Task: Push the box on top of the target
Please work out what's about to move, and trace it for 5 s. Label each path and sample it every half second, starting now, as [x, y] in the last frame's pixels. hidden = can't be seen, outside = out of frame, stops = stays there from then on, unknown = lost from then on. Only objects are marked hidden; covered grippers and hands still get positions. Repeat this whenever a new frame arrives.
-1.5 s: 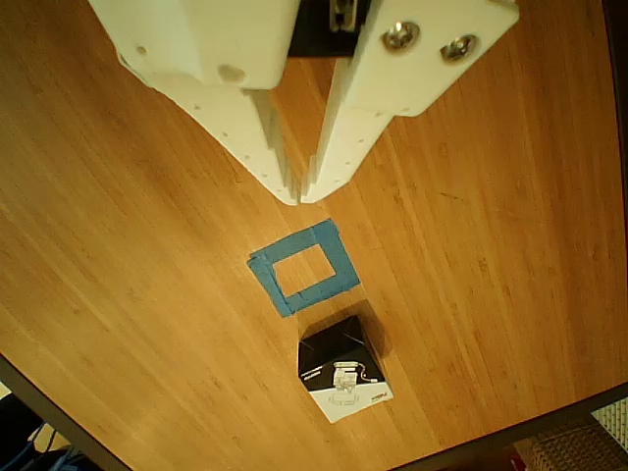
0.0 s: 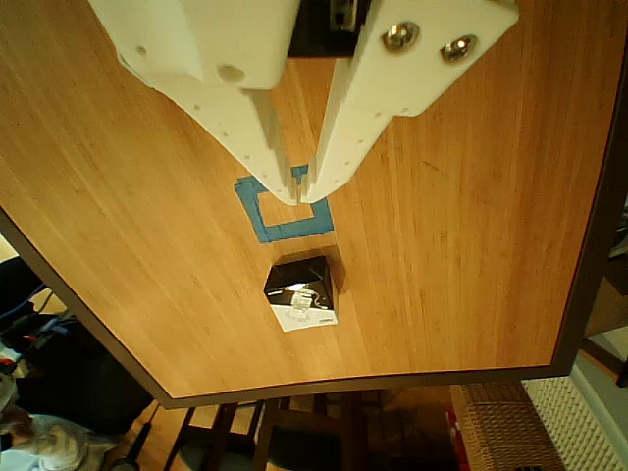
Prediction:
black and white box: [301, 292] [291, 273] [281, 233] [277, 192] [269, 142] [266, 102] [286, 99] [282, 96] [278, 93] [274, 90] [274, 74]

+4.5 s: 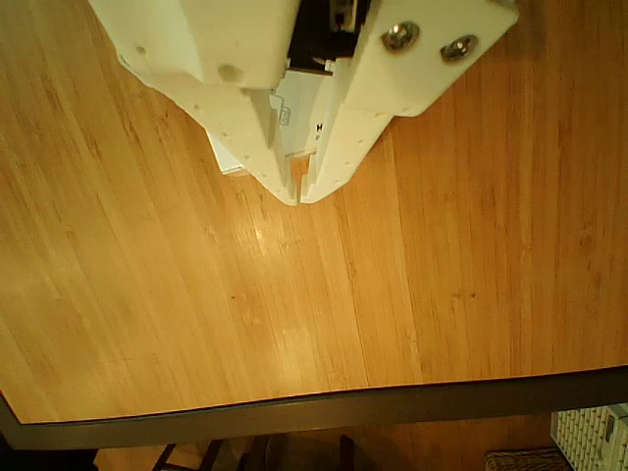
black and white box: [274, 90] [274, 74] [274, 58] [293, 63] [300, 62] [281, 55] [261, 65] [261, 77] [249, 64] [262, 59] [290, 62]

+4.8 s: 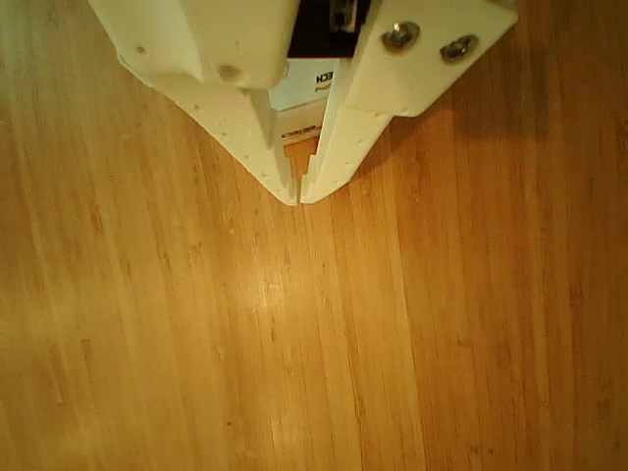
black and white box: [270, 57] [320, 70] [345, 77] [334, 75] [318, 70] [284, 82] [218, 143] [218, 187] [253, 217] [274, 240] [279, 255]

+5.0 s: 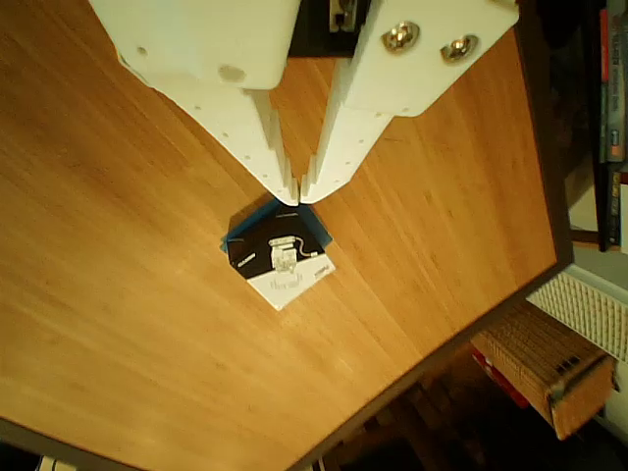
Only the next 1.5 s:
black and white box: [279, 255] [285, 280] [286, 286] [286, 286]

